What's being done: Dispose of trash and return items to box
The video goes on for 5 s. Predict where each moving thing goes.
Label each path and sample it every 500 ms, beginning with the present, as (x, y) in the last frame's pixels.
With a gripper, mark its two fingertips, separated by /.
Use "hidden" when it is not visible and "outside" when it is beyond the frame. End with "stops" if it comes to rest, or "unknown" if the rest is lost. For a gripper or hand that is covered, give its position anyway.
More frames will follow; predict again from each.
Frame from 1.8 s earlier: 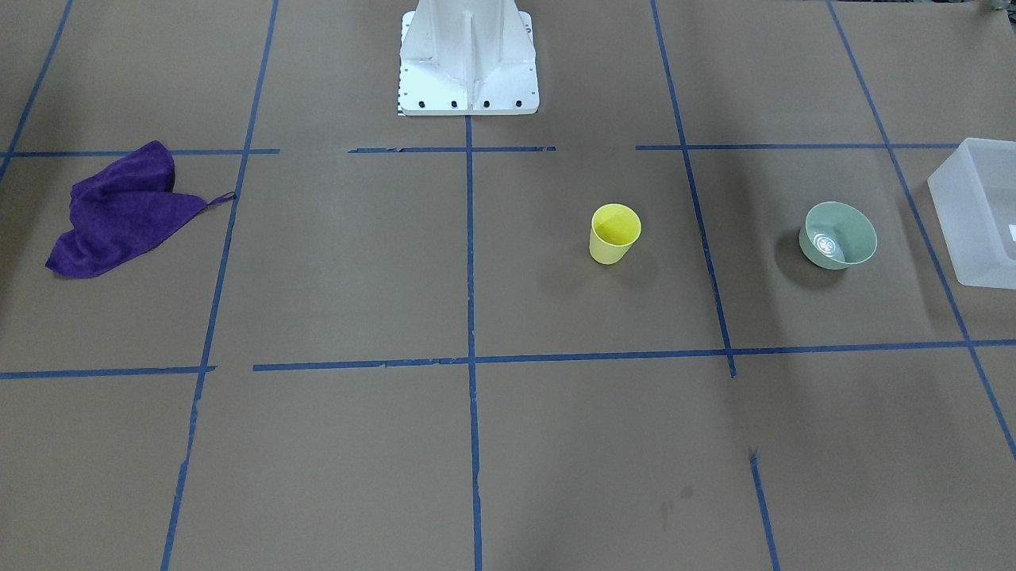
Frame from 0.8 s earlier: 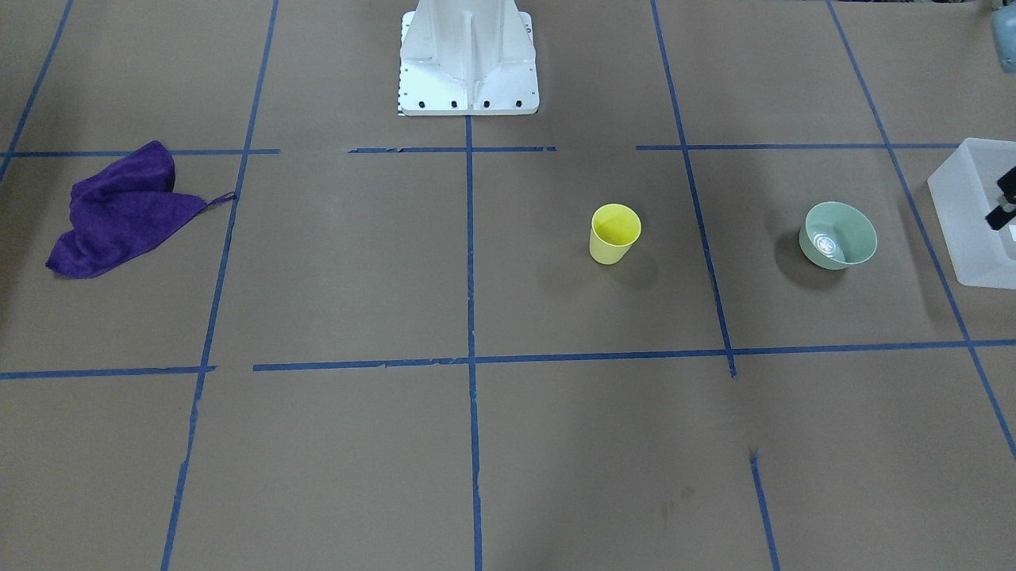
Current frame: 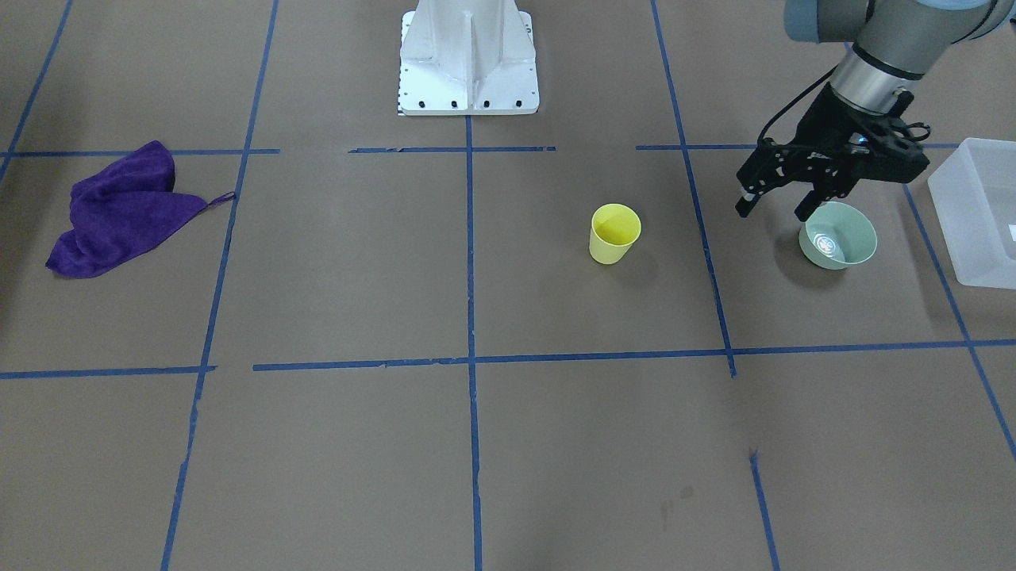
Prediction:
yellow cup: (614, 233) (614, 233) (614, 233) (617, 233) (629, 232) (640, 232) (715, 235) (843, 243) (984, 251) hidden hidden
robot's left gripper: (797, 222)/(742, 217) (698, 216)/(646, 216) (667, 222)/(617, 226) (654, 223)/(608, 226) (632, 227)/(619, 228) (648, 229)/(646, 229) (727, 230)/(725, 230) (867, 241)/(865, 241) outside outside outside
robot's right gripper: outside outside outside outside outside outside outside (22, 203)/outside (88, 205)/(32, 200) (120, 212)/(65, 208) (105, 211)/(90, 210)

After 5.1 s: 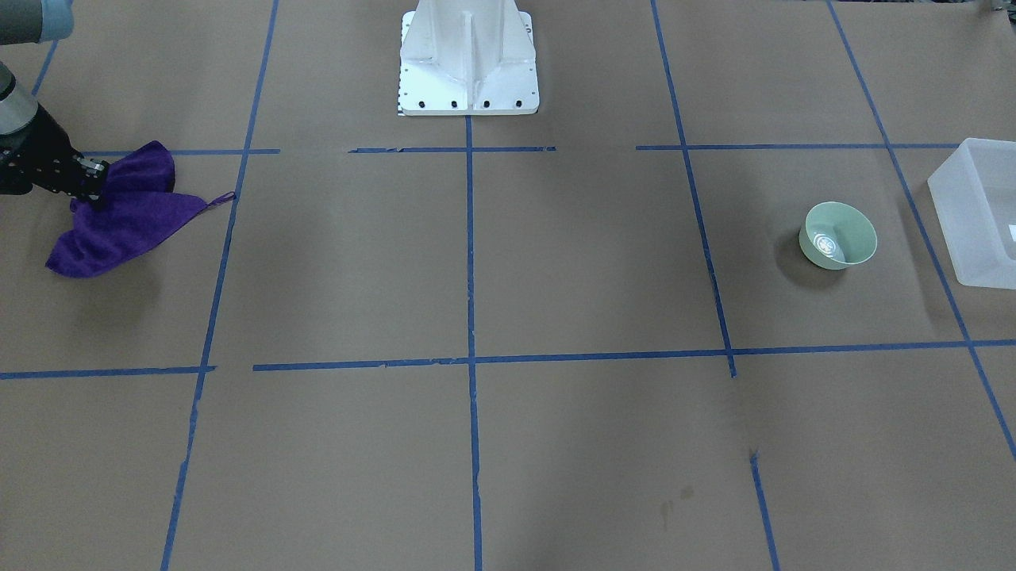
purple cloth: (124, 213) (115, 187) (87, 167) (48, 149) (9, 132) hidden hidden hidden hidden hidden hidden
robot's left gripper: outside outside outside outside outside outside outside outside outside outside/(999, 202) (979, 230)/(924, 219)
robot's right gripper: (101, 209)/(93, 208) (80, 173)/(79, 173) (37, 116)/(36, 116) outside outside outside outside outside outside outside outside

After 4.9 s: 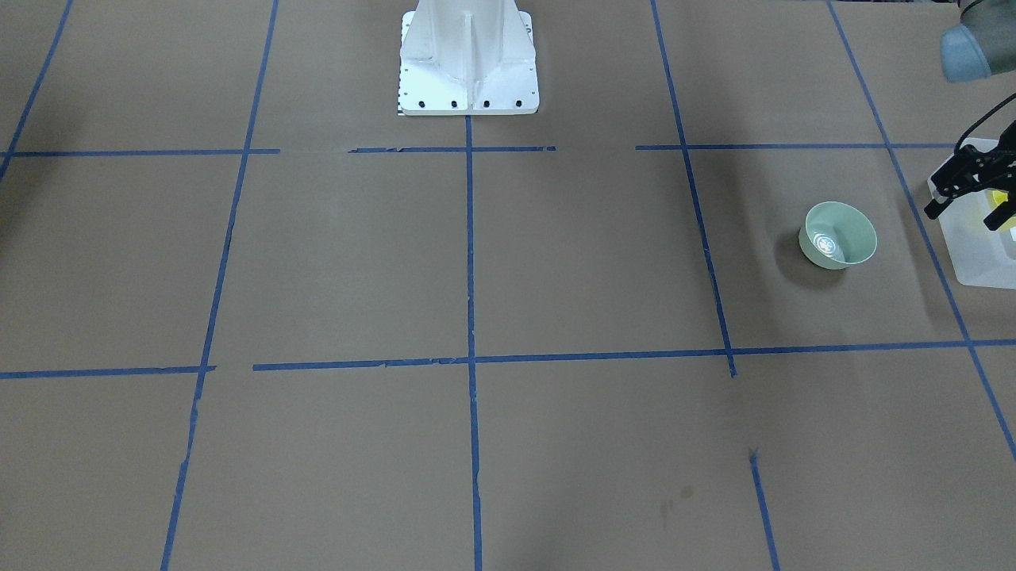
pale green bowl: (838, 235) (838, 235) (838, 235) (837, 234) (832, 232) (835, 224) (856, 208) (882, 195) (947, 208) (1011, 221) hidden
robot's left gripper: (983, 229)/(928, 218) (963, 230)/(911, 220) (911, 237)/(864, 229) (890, 240)/(848, 234) (862, 244)/(850, 242) (841, 229)/(840, 228) (855, 205)/(853, 205) (906, 210)/(904, 210) (1010, 219)/(1009, 219) outside outside

